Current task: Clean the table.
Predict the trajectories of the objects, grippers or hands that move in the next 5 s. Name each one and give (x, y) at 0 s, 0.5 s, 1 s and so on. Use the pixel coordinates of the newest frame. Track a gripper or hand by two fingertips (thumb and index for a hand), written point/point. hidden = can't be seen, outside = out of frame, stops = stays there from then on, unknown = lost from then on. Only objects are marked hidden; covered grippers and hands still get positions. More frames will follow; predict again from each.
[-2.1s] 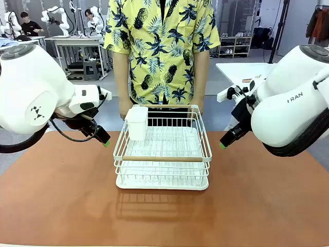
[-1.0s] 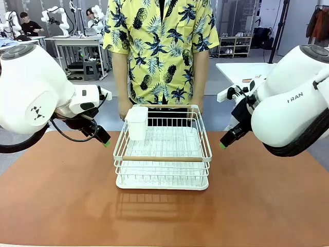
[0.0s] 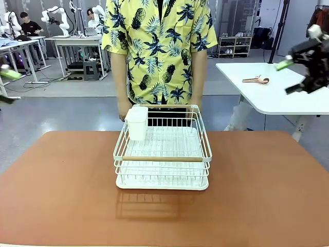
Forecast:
pink lint roller: (257, 80) (257, 80) (257, 80) (257, 80) (257, 80) (257, 80) (257, 75) (258, 69) (227, 70) (179, 75) (186, 79)
hand on the left: (129, 118)/(125, 122) (128, 120)/(124, 124) (128, 121)/(124, 125) (128, 121)/(124, 126) (134, 118)/(131, 123) (178, 116)/(174, 122) (187, 110)/(184, 116) (197, 104)/(193, 111) (198, 90)/(197, 97) (172, 72)/(174, 79) (160, 77)/(164, 84)
hand on the right: (188, 114)/(191, 120) (186, 113)/(189, 119) (184, 111)/(187, 117) (185, 108)/(187, 114) (195, 97)/(198, 102) (240, 77)/(245, 78) (246, 72)/(249, 74) (253, 67)/(252, 71) (227, 66)/(225, 71) (185, 68)/(186, 73) (192, 73)/(189, 79)
robot's left gripper: (13, 83)/(8, 106) outside outside outside stops
robot's right gripper: (289, 94)/(281, 72) outside outside outside stops

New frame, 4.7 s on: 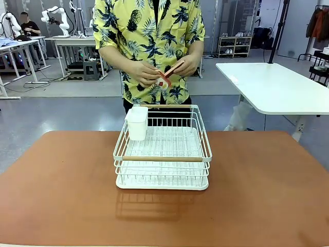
pink lint roller: (166, 76) (199, 81) (233, 89) (249, 96) (246, 95) (241, 94) (236, 94) (231, 95) (238, 96) stops
hand on the left: (158, 69)/(161, 76) (162, 83)/(165, 89) (158, 99)/(159, 105) (136, 112)/(132, 118) (138, 112)/(134, 118) stops
hand on the right: (175, 67)/(174, 73) (203, 77)/(199, 83) (233, 87)/(227, 93) (250, 91)/(244, 100) (248, 90)/(242, 99) (243, 89)/(237, 98) (239, 89)/(233, 98) (234, 90)/(229, 98) (242, 91)/(236, 100) stops
robot's right gripper: outside outside outside outside outside (313, 89)/(302, 61) (294, 97)/(283, 69) (277, 106)/(266, 80) (260, 109)/(251, 84) (254, 105)/(248, 87) (251, 98)/(249, 93)

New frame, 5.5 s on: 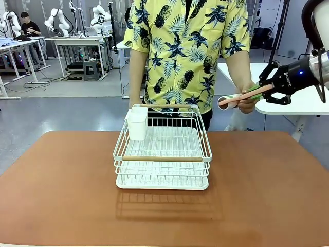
white wire dish rack: (162, 149) (162, 149) (162, 149) (162, 149) (162, 149) (161, 143) (159, 126) (156, 109) (148, 103) (137, 99) (133, 94)
hand on the left: (140, 112)/(136, 118) (139, 112)/(134, 118) (133, 115)/(129, 122) (122, 126)/(120, 131) (124, 123)/(121, 135) (125, 114)/(122, 125) (130, 107)/(128, 115) (134, 99)/(134, 104) (126, 95)/(126, 99) (116, 91)/(115, 96) (113, 86)/(111, 91)
hand on the right: (244, 93)/(239, 102) (245, 96)/(243, 105) (213, 115)/(213, 123) (206, 122)/(206, 129) (192, 125)/(204, 135) (187, 120)/(198, 123) (192, 113)/(196, 116) (197, 107)/(194, 110) (186, 100)/(184, 105) (171, 93)/(172, 101) (166, 87)/(167, 97)

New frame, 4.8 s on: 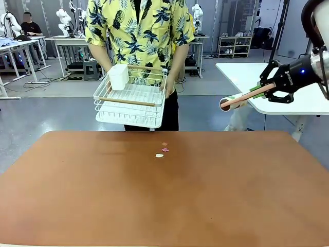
pink lint roller: (242, 99) (233, 103) (215, 120) (212, 121) (198, 134) (194, 138) (182, 141) (164, 142) (147, 142) (159, 132) (215, 112)
white wire dish rack: (131, 97) (137, 89) (144, 80) (146, 81) (148, 81) (148, 81) (147, 80) (145, 79) stops
orange paper scrap: (164, 144) (164, 144) (164, 144) (164, 144) (164, 144) (164, 144) hidden hidden (146, 135) (145, 134) hidden
pink paper scrap: (165, 150) (165, 150) (165, 150) (165, 150) (165, 150) (165, 150) hidden hidden (144, 140) (142, 139) hidden
white paper scrap: (159, 155) (159, 155) (159, 155) (159, 155) (159, 155) (159, 155) (159, 155) (159, 155) (140, 145) (139, 145) hidden
hand on the left: (109, 89)/(108, 94) (117, 82)/(116, 87) (124, 77)/(124, 85) (126, 80)/(127, 86) (127, 81)/(128, 87) (127, 80)/(128, 87) (126, 79)/(127, 85) (125, 77)/(126, 84) stops
hand on the right: (161, 89)/(164, 98) (172, 84)/(170, 94) (179, 79)/(177, 89) (181, 80)/(180, 90) (182, 81)/(181, 91) (182, 80)/(181, 91) (181, 80)/(180, 90) (180, 78)/(179, 89) stops
robot's right gripper: (254, 97)/(252, 91) (244, 96)/(240, 92) (224, 113)/(220, 110) (223, 114)/(219, 111) (206, 128)/(203, 125) (202, 131)/(199, 128) (197, 136)/(193, 133) (176, 137)/(172, 135) (156, 138)/(153, 135) (159, 134)/(156, 131) (236, 96)/(231, 93)

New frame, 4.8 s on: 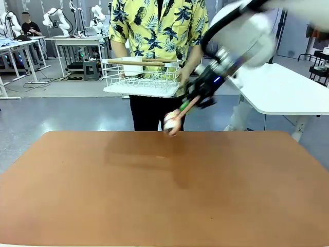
pink lint roller: (178, 118) (271, 104) (278, 116) (277, 113) stops
white wire dish rack: (141, 78) (145, 79) (152, 81) (161, 86) (156, 93) (146, 102) (158, 117) (163, 136) (164, 147) (164, 151) (164, 151)
orange paper scrap: hidden (254, 105) (261, 116) (261, 112) stops
pink paper scrap: hidden (261, 113) (268, 124) (267, 121) stops
white paper scrap: hidden (266, 118) (273, 128) (272, 125) stops
hand on the left: (122, 75)/(123, 82) (125, 78)/(126, 84) (131, 80)/(131, 87) (138, 83)/(138, 90) (133, 87)/(132, 94) (118, 97)/(117, 102) (126, 102)/(124, 108) (125, 113)/(120, 123) (123, 122)/(120, 132) (129, 121)/(126, 128) (140, 113)/(136, 119)
hand on the right: (177, 76)/(177, 86) (180, 78)/(179, 89) (187, 79)/(185, 90) (194, 81)/(193, 92) (187, 86)/(190, 96) (174, 91)/(181, 98) (185, 101)/(193, 105) (191, 115)/(200, 118) (198, 120)/(204, 126) (207, 120)/(209, 127) (209, 121)/(212, 125)
robot's right gripper: (194, 110)/(189, 107) (278, 93)/(272, 92) (287, 103)/(281, 103) stops

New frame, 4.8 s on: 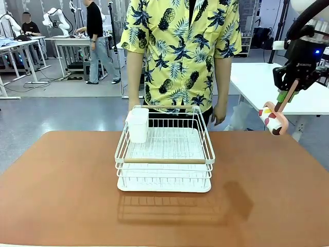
pink lint roller: (277, 113) (276, 113) (271, 112) (259, 111) (252, 125) (250, 134) (248, 139) (249, 140) (249, 143) (250, 146) (250, 146)
hand on the left: (138, 113)/(134, 119) (143, 113)/(140, 119) (137, 115)/(134, 121) (113, 120)/(111, 126) (129, 119)/(126, 124) (133, 117)/(129, 122) stops
hand on the right: (212, 121)/(215, 125) (205, 120)/(207, 126) (194, 119)/(196, 126) (176, 119)/(179, 126) (184, 120)/(187, 127) (190, 119)/(193, 126) (195, 118)/(196, 125) stops
robot's right gripper: (286, 101)/(280, 101) (286, 101)/(280, 101) (281, 97)/(275, 96) (265, 102)/(261, 99) (258, 120)/(257, 116) (255, 129)/(253, 125) (254, 133)/(252, 129) (258, 139)/(253, 124) (267, 137)/(258, 122) (272, 135)/(261, 120) (272, 135)/(261, 120)

